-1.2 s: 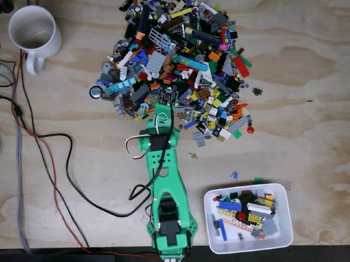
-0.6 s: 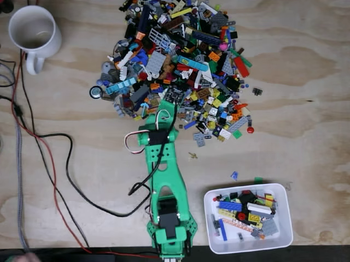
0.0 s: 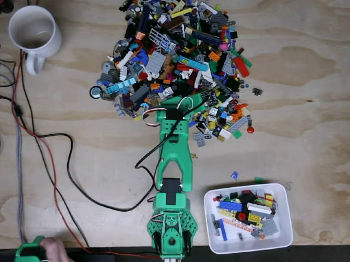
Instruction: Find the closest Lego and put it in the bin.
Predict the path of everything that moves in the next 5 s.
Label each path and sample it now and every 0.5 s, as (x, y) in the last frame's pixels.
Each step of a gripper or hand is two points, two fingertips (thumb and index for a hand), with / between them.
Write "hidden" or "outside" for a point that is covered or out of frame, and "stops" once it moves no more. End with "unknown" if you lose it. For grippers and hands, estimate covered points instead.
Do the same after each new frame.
human hand: (45, 261)/(42, 243) (47, 261)/(42, 245) outside (28, 261)/(22, 252) (37, 260)/(29, 246) (44, 259)/(34, 241) outside outside outside outside outside
gripper: (179, 114)/(173, 115) (179, 114)/(176, 115) (179, 111)/(179, 111) (177, 122)/(170, 125) (177, 121)/(171, 123) (177, 117)/(172, 120) (174, 115)/(172, 116) (184, 115)/(181, 117) (237, 164)/(234, 164) (248, 207)/(244, 206) (251, 164)/(241, 166)

